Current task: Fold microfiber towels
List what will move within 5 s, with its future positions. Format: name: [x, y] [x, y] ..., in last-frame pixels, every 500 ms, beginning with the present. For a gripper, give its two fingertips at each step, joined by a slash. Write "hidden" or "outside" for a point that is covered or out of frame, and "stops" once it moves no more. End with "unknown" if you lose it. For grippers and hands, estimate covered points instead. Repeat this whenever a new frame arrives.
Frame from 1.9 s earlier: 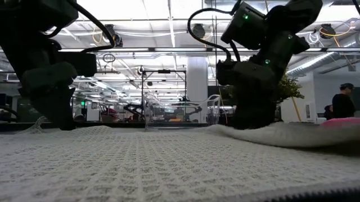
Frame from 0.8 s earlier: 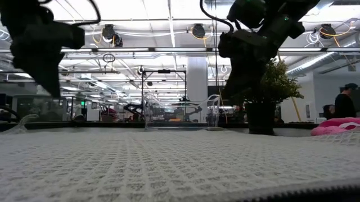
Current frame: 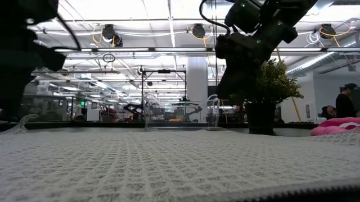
white waffle-weave towel: [166, 154] [166, 154] [166, 154] [166, 154] [166, 154] [165, 152] [157, 143] [152, 136] [147, 128] [153, 126] [159, 124]
left gripper: [6, 121]/[16, 120] [12, 126]/[26, 126] [17, 133]/[26, 132] [18, 134]/[25, 134] [20, 134]/[27, 134] [26, 131]/[33, 131] [45, 118]/[49, 117] [55, 113]/[58, 112] [67, 89]/[72, 88] outside outside
right gripper: [217, 97]/[222, 99] [212, 112]/[217, 116] [210, 115]/[216, 119] [213, 126]/[217, 128] [212, 129]/[217, 130] [208, 127]/[213, 128] [199, 114]/[202, 116] [200, 103]/[203, 105] [208, 84]/[211, 86] [229, 68]/[235, 71] [251, 51]/[259, 55]

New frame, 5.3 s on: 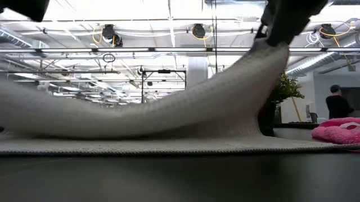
white waffle-weave towel: [163, 122] [167, 126] [172, 130] [171, 130] [166, 128] [157, 140] [157, 140] [155, 140] [140, 135] stops
left gripper: outside outside outside [44, 93]/[49, 91] outside outside [2, 122]/[10, 121] [4, 137]/[13, 137] [46, 124]/[52, 124] [67, 106]/[71, 105] [61, 110]/[65, 109]
right gripper: [264, 42]/[273, 45] [264, 67]/[274, 72] [263, 93]/[276, 98] [252, 94]/[265, 100] [265, 80]/[290, 92] [278, 79]/[306, 91] [246, 102]/[259, 107] [241, 137]/[250, 139] [221, 121]/[228, 123] [220, 96]/[226, 99] [225, 104]/[231, 108]

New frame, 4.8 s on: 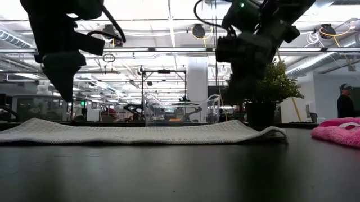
left gripper: [67, 102]/[71, 102] [54, 118]/[58, 117] [50, 121]/[54, 120] [50, 121]/[55, 120] [53, 121]/[57, 120] [54, 121]/[58, 121] [55, 121]/[60, 120] [59, 121]/[63, 120] [56, 120]/[61, 120] stops
right gripper: [227, 100]/[234, 104] [225, 113]/[230, 115] [229, 125]/[235, 127] [219, 103]/[222, 106] [217, 94]/[221, 96] [220, 123]/[225, 124] [222, 125]/[228, 125] [217, 110]/[221, 112] [223, 118]/[227, 120] [229, 126]/[233, 127] [232, 131]/[237, 132]

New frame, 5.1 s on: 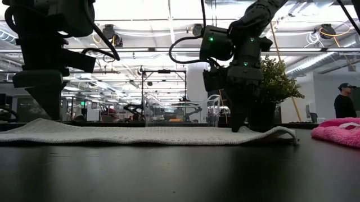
white waffle-weave towel: [143, 135] [143, 135] [135, 135] [135, 135] [135, 135] [138, 135] [138, 135] [138, 134] [134, 133] stops
left gripper: [55, 120]/[59, 120] [53, 122]/[58, 120] [30, 130]/[37, 128] [60, 107]/[65, 105] [42, 119]/[49, 117] [51, 133]/[58, 132] [51, 133]/[58, 132] [51, 133]/[58, 132] [65, 117]/[71, 116] [65, 121]/[71, 119] [56, 131]/[63, 130]
right gripper: [232, 131]/[237, 132] [232, 131]/[237, 132] [229, 131]/[234, 132] [229, 131]/[234, 132] [230, 131]/[235, 132] [214, 87]/[219, 90] [233, 133]/[239, 134] [241, 134]/[249, 135] [232, 132]/[239, 132] [222, 115]/[227, 116] [212, 110]/[216, 112]

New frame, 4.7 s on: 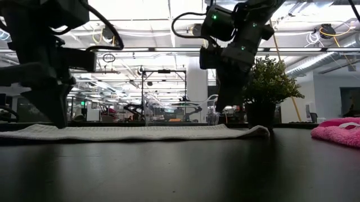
white waffle-weave towel: [134, 133] [134, 133] [134, 133] [134, 133] [134, 133] [134, 133] [134, 133] [133, 133] [134, 133] [139, 133] [143, 132]
left gripper: [60, 128]/[66, 127] [54, 133]/[61, 132] [54, 133]/[61, 132] [56, 133]/[63, 132] [56, 133]/[64, 132] [57, 133]/[64, 132] [57, 133]/[64, 132] [52, 132]/[59, 131] [37, 132]/[45, 130] [32, 133]/[43, 132] [36, 133]/[48, 131]
right gripper: [215, 110]/[220, 112] [210, 110]/[213, 112] [213, 112]/[217, 114] [220, 121]/[225, 123] [218, 126]/[221, 128] [216, 128]/[220, 130] [214, 129]/[220, 130] [214, 129]/[220, 130] [219, 129]/[224, 130] [226, 126]/[231, 127] [227, 126]/[232, 127]

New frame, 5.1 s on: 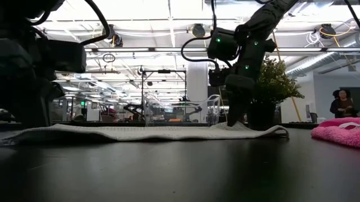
white waffle-weave towel: [143, 132] [146, 132] [156, 127] [169, 120] [161, 119] [148, 119] [135, 121] [130, 123] [128, 131] stops
left gripper: [37, 133]/[49, 131] [27, 134]/[41, 132] [40, 133]/[54, 131] [60, 133]/[71, 130] [77, 134]/[87, 130] [94, 135]/[103, 131] [77, 132]/[86, 130] [51, 123]/[60, 121] [53, 124]/[61, 123] [71, 127]/[79, 126] [89, 129]/[97, 129]
right gripper: [227, 126]/[232, 127] [226, 120]/[230, 121] [210, 99]/[215, 100] [192, 74]/[196, 76] [161, 63]/[164, 66] [127, 56]/[130, 61] [114, 62]/[117, 67] [111, 64]/[114, 70] [112, 58]/[117, 71] [134, 91]/[139, 98] [155, 124]/[161, 126]

